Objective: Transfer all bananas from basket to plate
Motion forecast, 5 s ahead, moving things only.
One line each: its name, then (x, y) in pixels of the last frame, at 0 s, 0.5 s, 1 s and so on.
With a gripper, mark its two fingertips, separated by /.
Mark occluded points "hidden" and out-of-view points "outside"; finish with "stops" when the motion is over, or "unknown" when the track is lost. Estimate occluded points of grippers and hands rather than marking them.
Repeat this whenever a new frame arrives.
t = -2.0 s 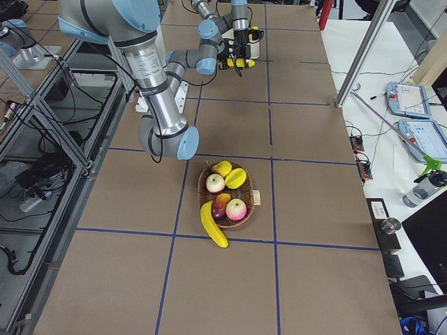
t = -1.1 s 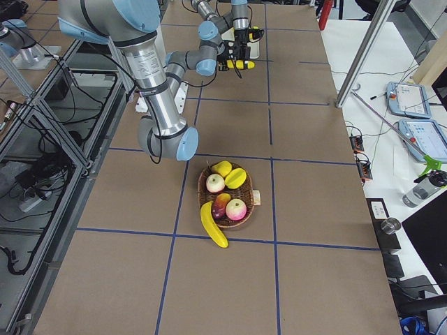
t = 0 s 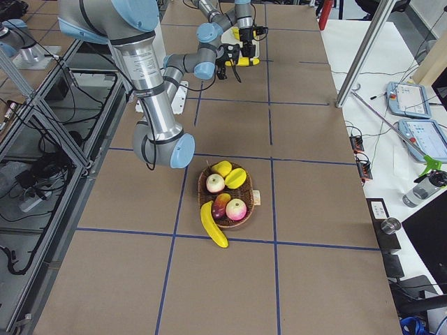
yellow banana: (243, 61) (244, 54) (244, 46) (245, 41) (245, 38) (246, 36) (246, 35) (246, 35) (245, 37) stops
robot's left gripper: (248, 68)/(251, 68) (253, 65)/(256, 66) (250, 55)/(253, 58) (250, 41)/(253, 43) (251, 39)/(254, 41) (255, 37)/(258, 39) (257, 35)/(260, 36) (256, 34)/(261, 36) (250, 32)/(258, 35) (251, 34)/(257, 36) (250, 39)/(256, 40)
robot's right gripper: (228, 60)/(226, 76) (230, 74)/(227, 89) (231, 88)/(230, 101) (231, 104)/(232, 118) (229, 115)/(232, 130) (227, 121)/(231, 136) (227, 121)/(231, 135) (227, 120)/(231, 135) (226, 122)/(230, 137) (217, 138)/(221, 154) (214, 151)/(212, 170)

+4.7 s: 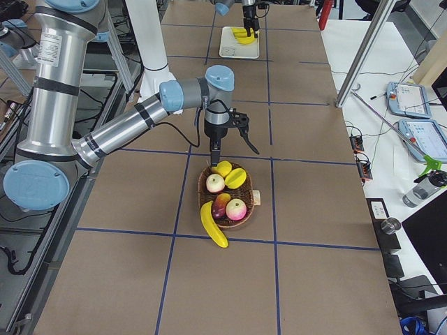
robot's right gripper: (214, 147)/(215, 164) (220, 154)/(215, 173) (231, 171)/(220, 191) (234, 190)/(219, 208) (228, 200)/(211, 216) (214, 208)/(197, 222) (213, 208)/(196, 221) (216, 205)/(202, 217) (215, 208)/(206, 215) (213, 209)/(205, 215) (207, 207)/(199, 213)

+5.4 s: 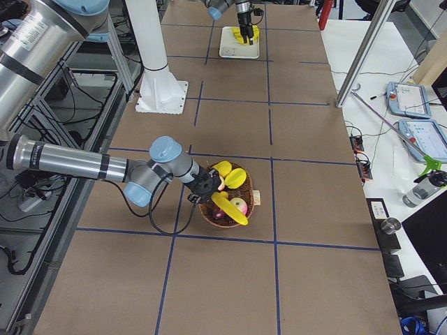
yellow banana: (228, 207) (236, 170) (244, 133) (252, 96) (248, 79) (245, 70) (244, 67) (246, 65) (248, 62) (250, 60) (247, 52)
robot's left gripper: (247, 44)/(252, 46) (248, 46)/(253, 47) (250, 48)/(255, 48) (247, 52)/(252, 51) (246, 56)/(253, 54) (245, 64)/(253, 63) (244, 69)/(252, 69) (246, 71)/(252, 71) (249, 70)/(252, 70) (257, 63)/(260, 63) (259, 53)/(262, 53)
robot's right gripper: (216, 195)/(210, 202) (237, 158)/(233, 167) (245, 120)/(244, 128) (241, 92)/(240, 99) (235, 74)/(236, 82) (233, 66)/(234, 73) (232, 64)/(232, 71) (230, 64)/(231, 71) (230, 60)/(230, 73) (230, 59)/(230, 76) (234, 74)/(233, 89)

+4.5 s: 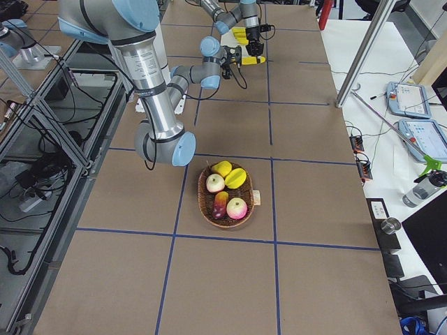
yellow banana: (250, 60) (248, 53) (245, 46) (243, 40) (244, 42) stops
robot's left gripper: (256, 63)/(260, 63) (259, 53)/(262, 54) (253, 41)/(255, 43) (251, 40)/(254, 41) (250, 37)/(256, 41) (253, 24)/(257, 28) (251, 12)/(249, 19) outside/(242, 6) outside stops
robot's right gripper: (230, 59)/(230, 75) (234, 73)/(232, 88) (236, 92)/(236, 106) (237, 116)/(240, 130) (237, 131)/(242, 147) (237, 148)/(244, 165) (229, 176)/(238, 196) (223, 198)/(232, 220) (217, 212)/(222, 236) (216, 214)/(219, 238) (216, 214)/(219, 239)

